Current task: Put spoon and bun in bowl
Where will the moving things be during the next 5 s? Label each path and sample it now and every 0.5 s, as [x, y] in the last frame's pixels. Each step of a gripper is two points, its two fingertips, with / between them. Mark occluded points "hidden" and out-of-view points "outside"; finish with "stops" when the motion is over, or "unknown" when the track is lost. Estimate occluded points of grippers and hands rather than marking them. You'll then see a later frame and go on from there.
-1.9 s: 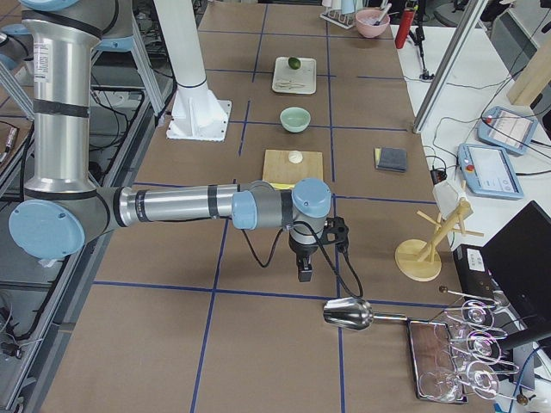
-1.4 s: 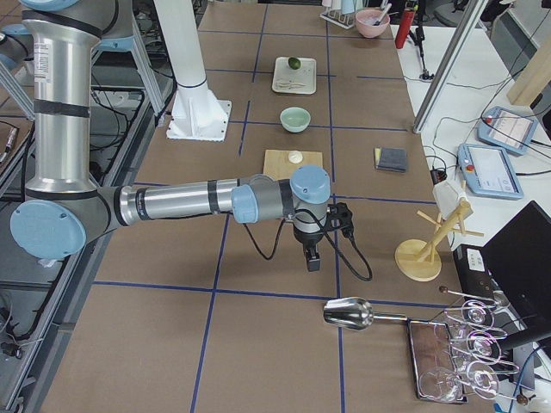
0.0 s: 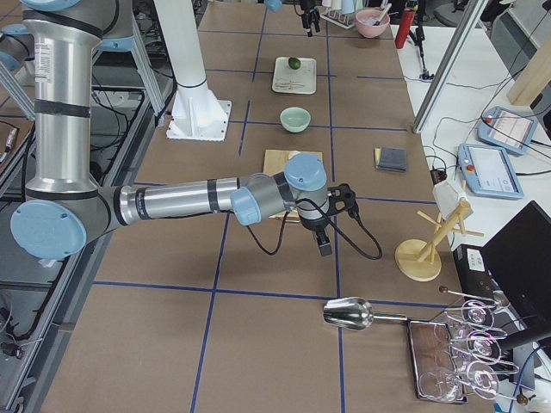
white spoon: [288, 83] [288, 83] [288, 83] [288, 83] [288, 83] [288, 83] [288, 82] [290, 91] [293, 104] [295, 110] [298, 113]
robot's left gripper: [317, 33]/[309, 38] [303, 58]/[302, 64] [298, 76]/[299, 82] [296, 81]/[297, 88] [294, 84]/[294, 90] [295, 85]/[295, 87] [297, 85]/[298, 86] [304, 93]/[306, 95] [300, 106]/[302, 108] [297, 106]/[301, 111] [296, 87]/[299, 97]

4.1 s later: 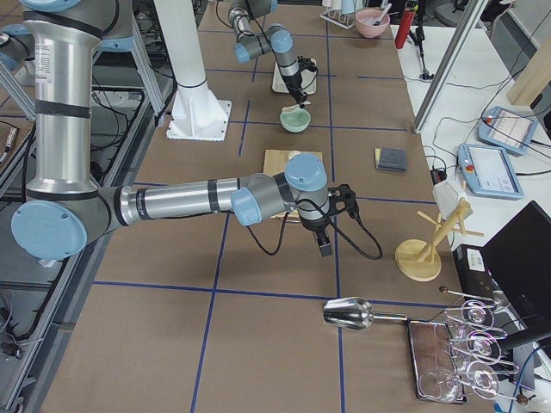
white round bun: [295, 157] hidden hidden hidden [295, 157] [295, 157] [295, 157] [295, 157] [295, 157] [295, 157] [298, 141]
robot's left gripper: [299, 108]/[301, 109] [296, 104]/[301, 110] [300, 80]/[300, 90] [324, 40]/[316, 50] outside/[323, 7] outside outside stops
robot's right gripper: [316, 224]/[325, 251] [316, 224]/[325, 251] [316, 222]/[326, 248] [319, 211]/[330, 236] [321, 184]/[331, 208] [323, 149]/[331, 171] [308, 136]/[314, 153] [300, 145]/[306, 160] [293, 146]/[298, 160] [293, 152]/[295, 158] [296, 142]/[297, 143]

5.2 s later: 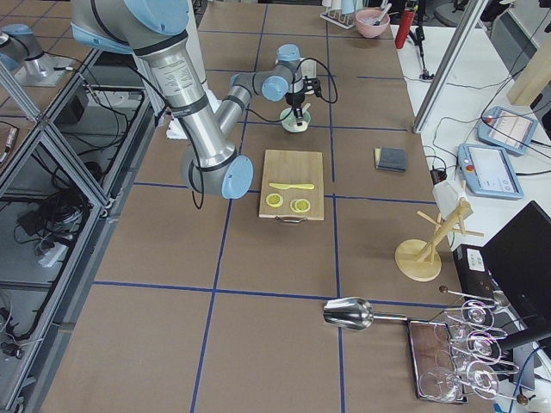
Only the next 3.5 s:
robot's right gripper: [298, 127]/[299, 129] [299, 115]/[300, 116] [296, 109]/[297, 117] [308, 104]/[311, 117] [339, 126]/[348, 141] [353, 168]/[368, 187] [333, 218]/[345, 243] [299, 254]/[306, 283]

